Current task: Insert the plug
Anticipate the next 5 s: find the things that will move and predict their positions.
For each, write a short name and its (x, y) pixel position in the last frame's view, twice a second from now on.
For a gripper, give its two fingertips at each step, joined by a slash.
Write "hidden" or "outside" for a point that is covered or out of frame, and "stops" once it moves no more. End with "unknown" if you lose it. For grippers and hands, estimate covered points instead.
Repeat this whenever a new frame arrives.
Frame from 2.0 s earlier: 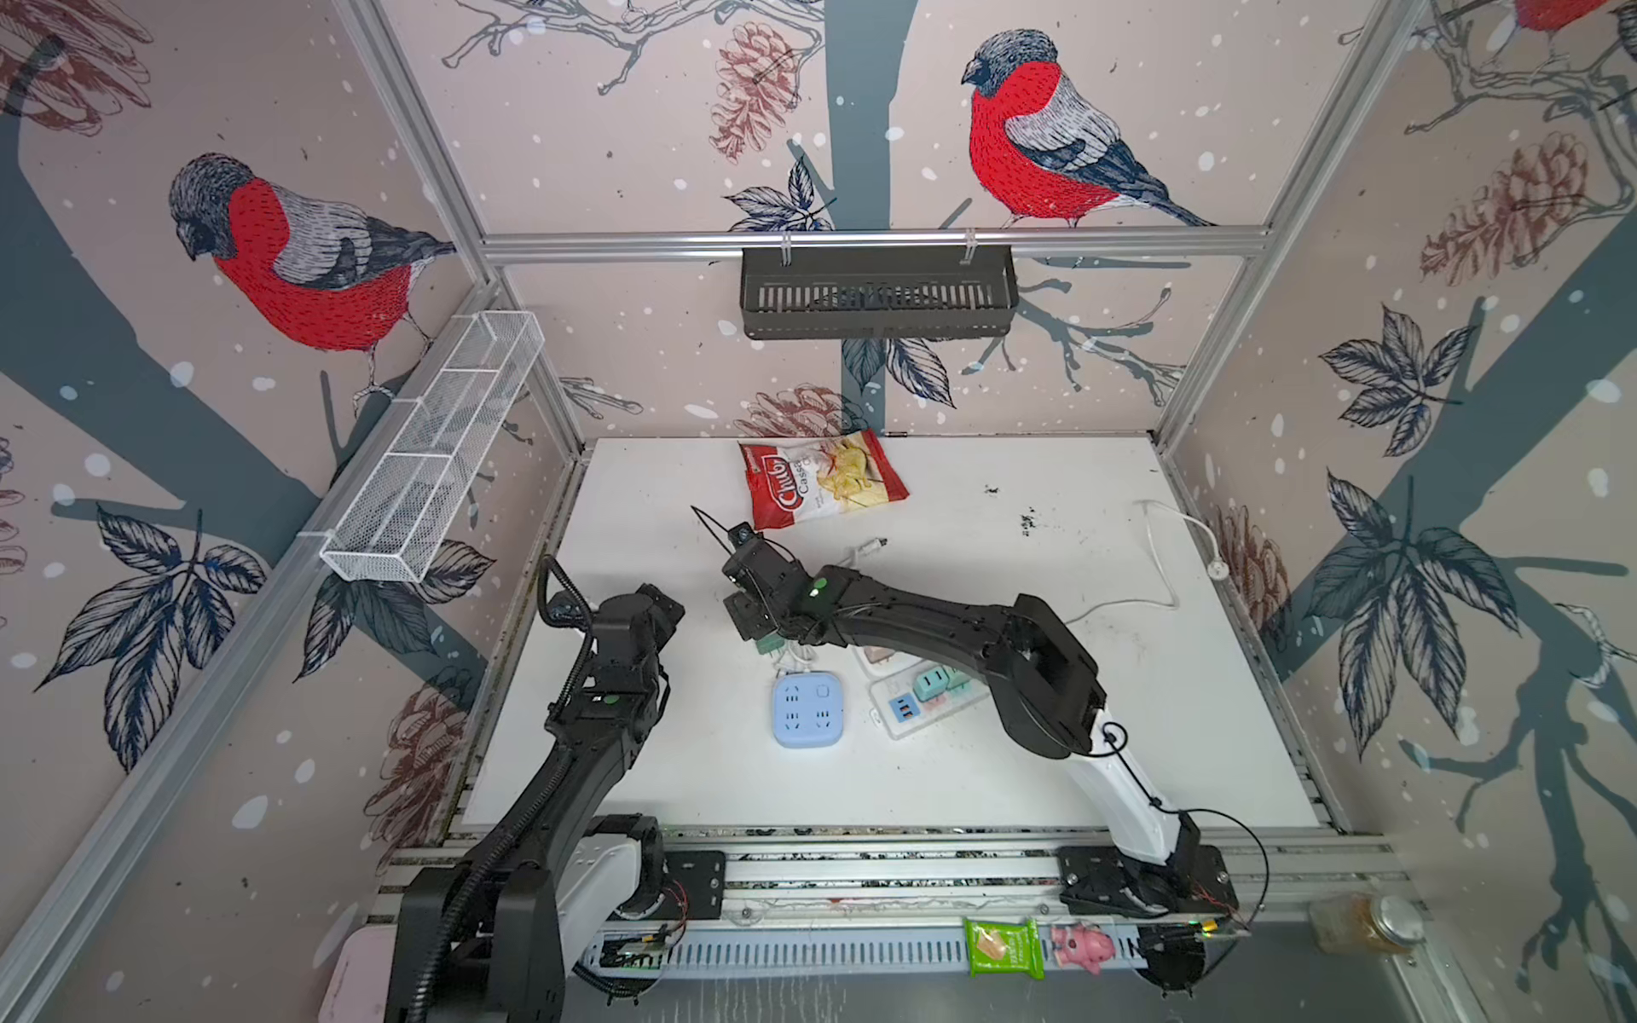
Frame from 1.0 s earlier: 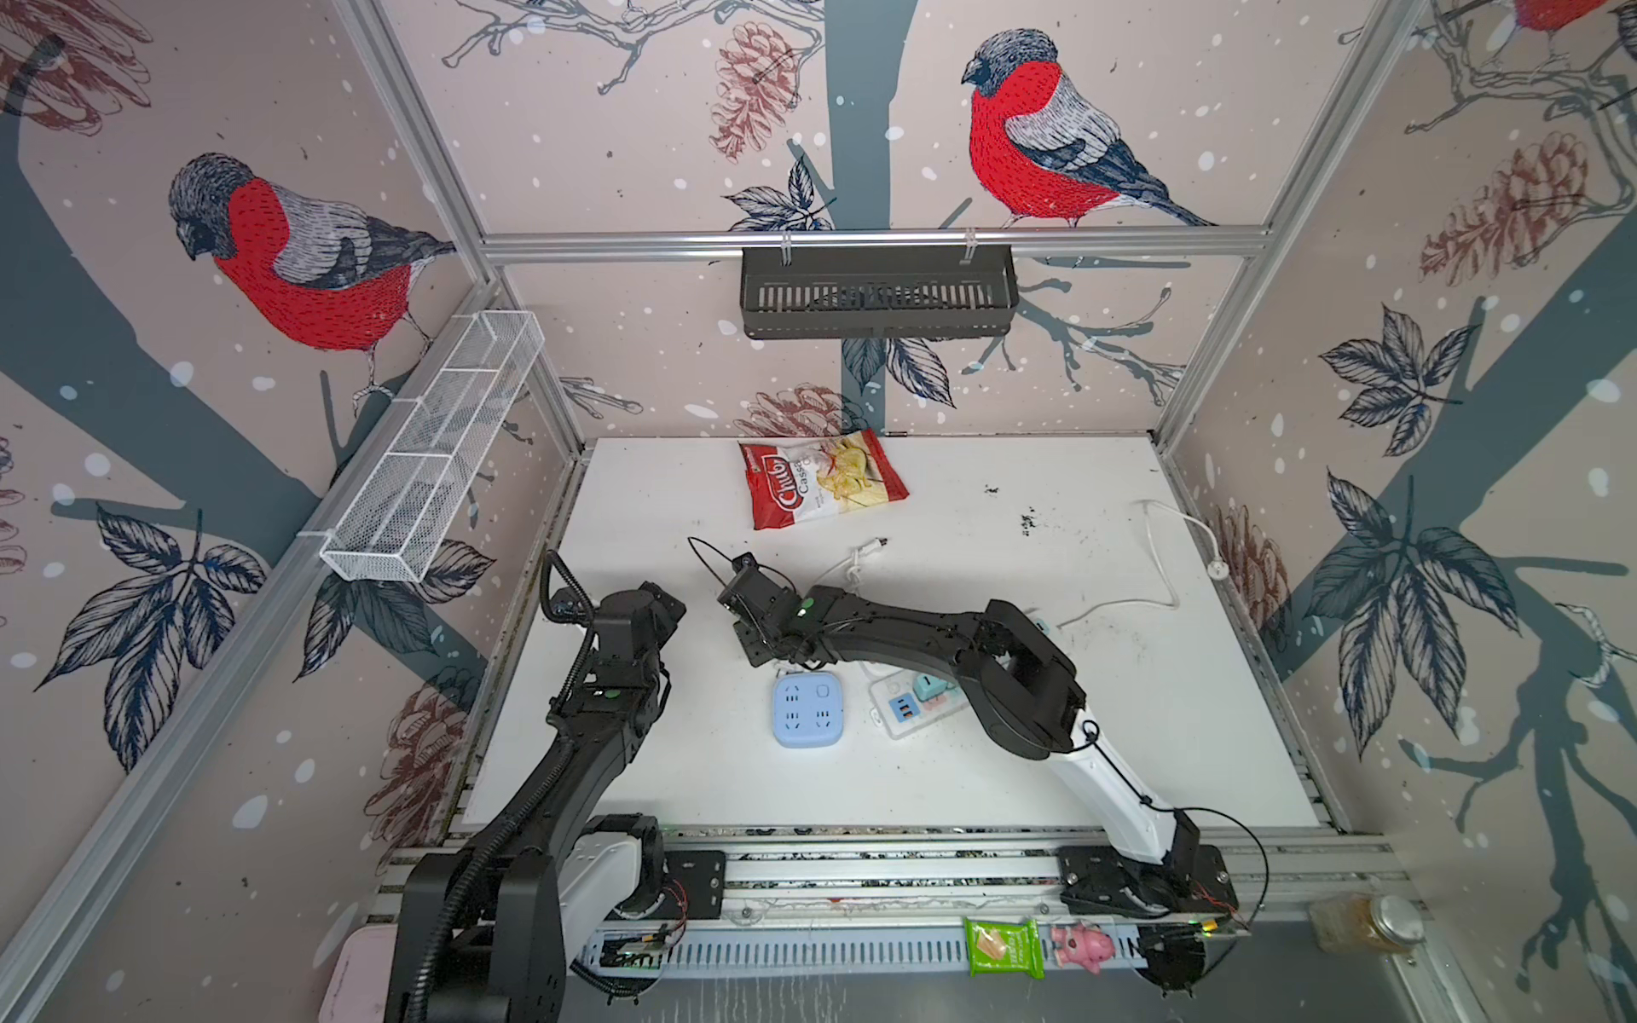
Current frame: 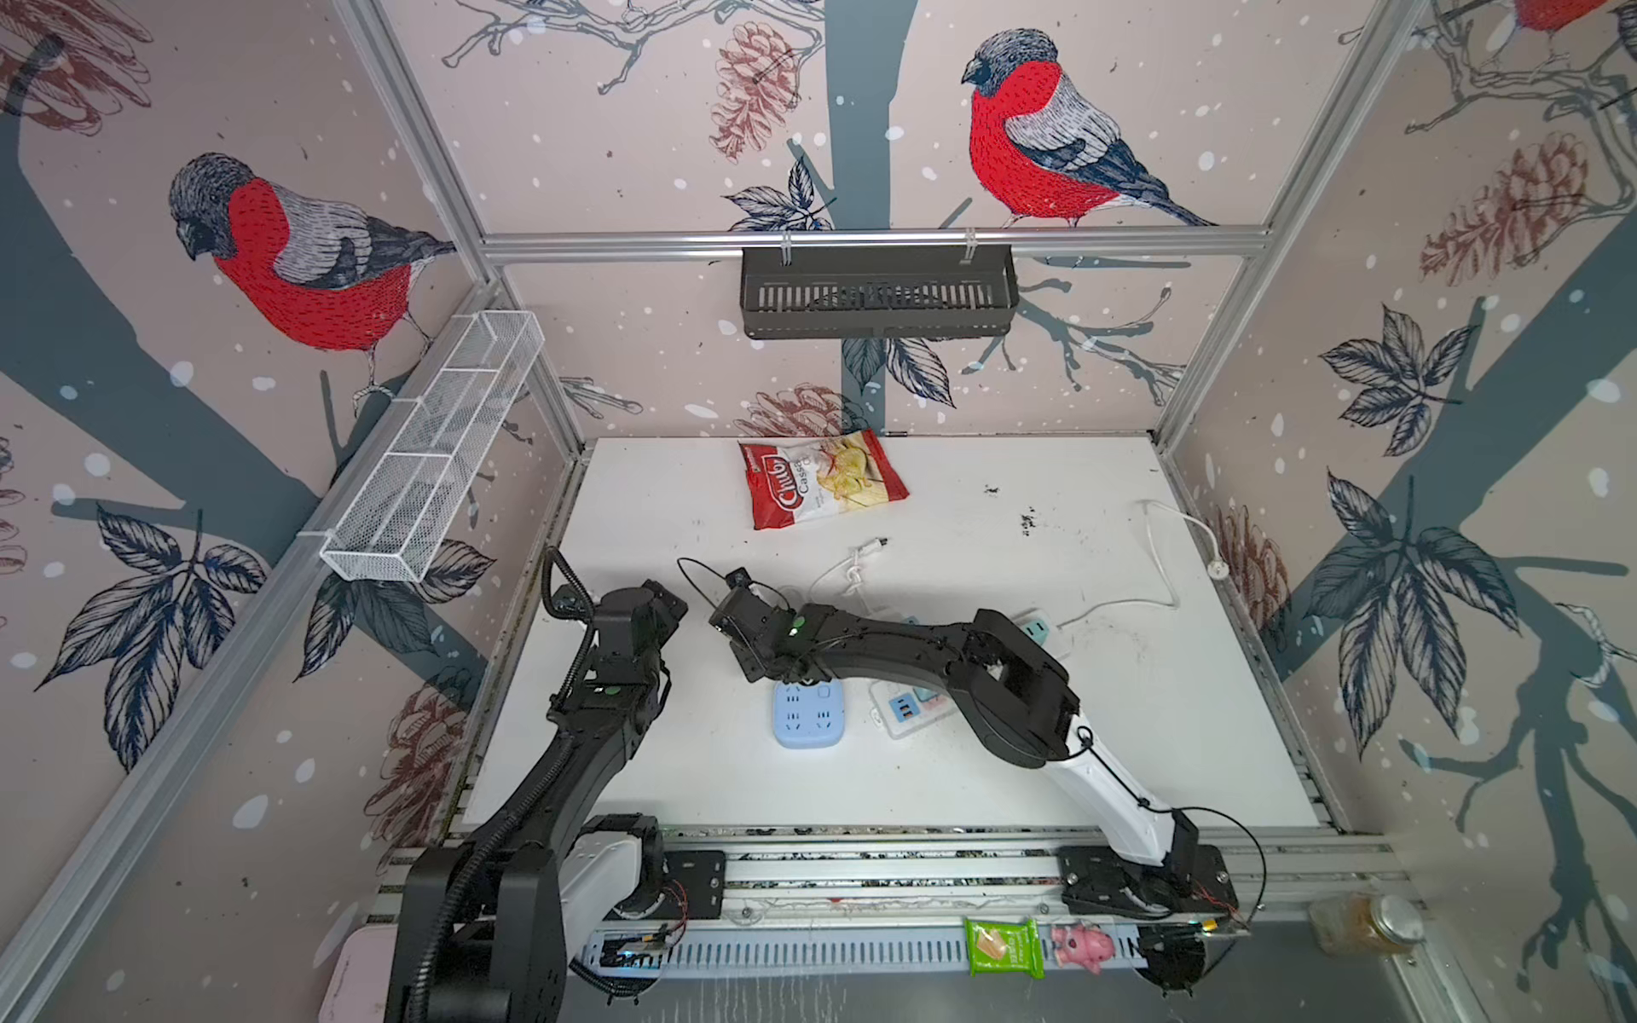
green plug adapter: hidden hidden (884, 595) (958, 596) (944, 619) (944, 632) (944, 644) (949, 640) (950, 634) (969, 639) (967, 644)
robot's left gripper: (617, 635)/(656, 586) (637, 612)/(679, 572) (689, 580)/(735, 556) (791, 557)/(841, 568) (827, 563)/(869, 596) (867, 568)/(904, 607) (904, 582)/(939, 624) (919, 599)/(946, 643) (943, 615)/(961, 650) (962, 631)/(976, 660) (972, 639)/(983, 665)
robot's right gripper: (745, 646)/(769, 632) (753, 619)/(778, 605) (875, 589)/(902, 578) (942, 588)/(968, 576) (923, 626)/(947, 603) (915, 643)/(939, 617) (924, 648)/(949, 623) (927, 643)/(953, 619) (922, 646)/(948, 621) (946, 646)/(973, 623) (945, 652)/(970, 627)

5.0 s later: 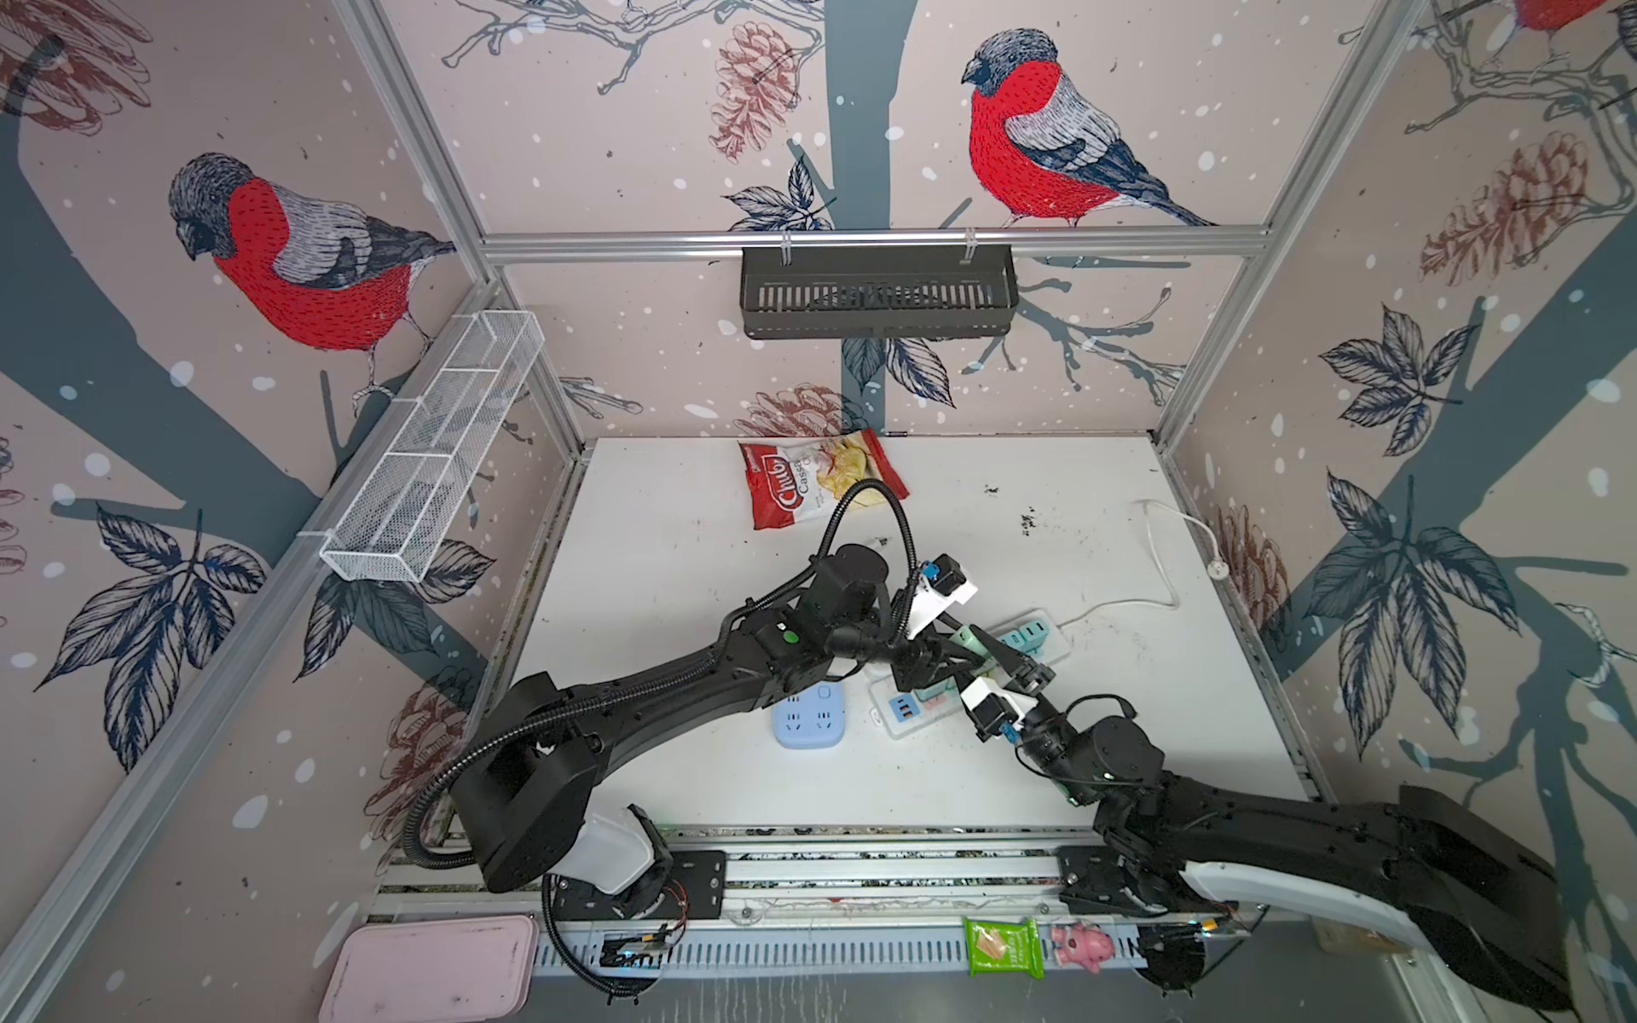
green plug adapter: (967, 644) (964, 652) hidden (876, 587) (862, 573) hidden hidden hidden hidden hidden hidden
robot's left gripper: (972, 639)/(983, 665) (976, 648)/(983, 662) (957, 640)/(967, 658) (875, 572)/(891, 584) (853, 582)/(868, 598) (827, 647)/(832, 668) (836, 674)/(838, 696) (832, 688)/(833, 710) (827, 699)/(827, 721) stops
robot's right gripper: (945, 652)/(970, 627) (942, 656)/(964, 632) (929, 659)/(988, 605) (939, 644)/(1004, 596) (977, 611)/(1048, 583) (987, 603)/(1058, 581) stops

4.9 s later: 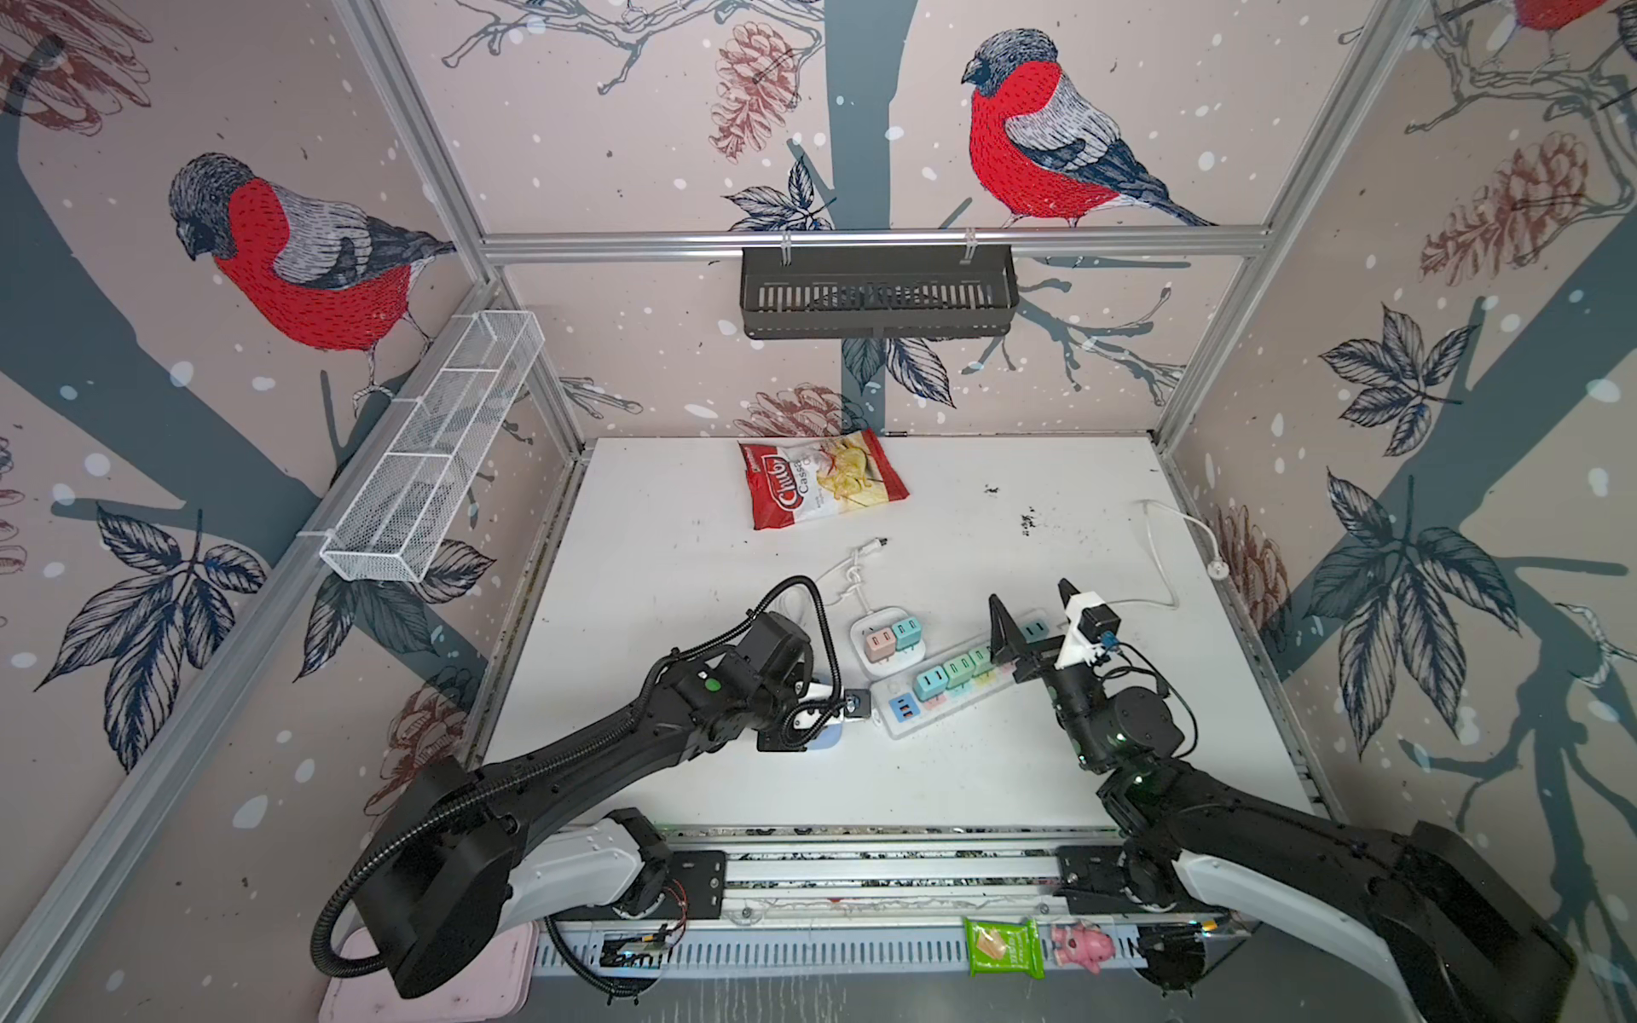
robot's left gripper: (825, 704)/(824, 725) (828, 707)/(827, 728) (837, 700)/(836, 720) (846, 690)/(846, 710) (845, 681)/(846, 724) (839, 619)/(853, 692) (661, 586)/(733, 578) (621, 618)/(687, 606) (645, 571)/(710, 570) (617, 577)/(683, 565) (613, 583)/(678, 568)
robot's right gripper: (993, 597)/(1059, 582) (992, 597)/(1057, 581) (989, 598)/(1054, 582) (988, 598)/(1052, 581) (985, 597)/(1050, 580) (1024, 564)/(1090, 564) (1125, 569)/(1194, 604) (1123, 583)/(1189, 618) (1109, 576)/(1176, 601) (1104, 566)/(1171, 588) (1103, 566)/(1170, 588)

